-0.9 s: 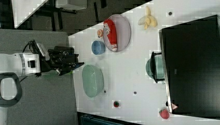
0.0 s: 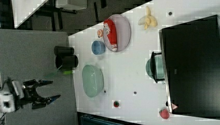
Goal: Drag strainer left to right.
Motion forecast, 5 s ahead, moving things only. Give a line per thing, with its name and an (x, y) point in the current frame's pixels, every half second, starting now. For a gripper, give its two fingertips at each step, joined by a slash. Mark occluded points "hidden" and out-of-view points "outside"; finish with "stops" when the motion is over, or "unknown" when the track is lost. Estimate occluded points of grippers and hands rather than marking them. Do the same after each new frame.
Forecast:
green oval strainer: (93, 81) (93, 81) (93, 81) (93, 81) (93, 80) (94, 79) (98, 79) (102, 80) (107, 79) (114, 77) (121, 76)
robot gripper: (53, 82)/(61, 95) (62, 81)/(67, 93) (76, 77)/(79, 89) (89, 74)/(91, 87) (95, 72)/(97, 85) (96, 70)/(97, 83) (99, 70)/(101, 83) (104, 70)/(105, 84) (110, 69)/(111, 84) (118, 67)/(119, 82) (127, 66)/(128, 82)

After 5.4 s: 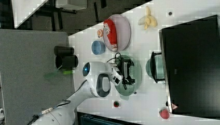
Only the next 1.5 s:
robot gripper: (134, 65)/(135, 81) (133, 65)/(135, 80) (128, 65)/(132, 80) (93, 68)/(100, 84)

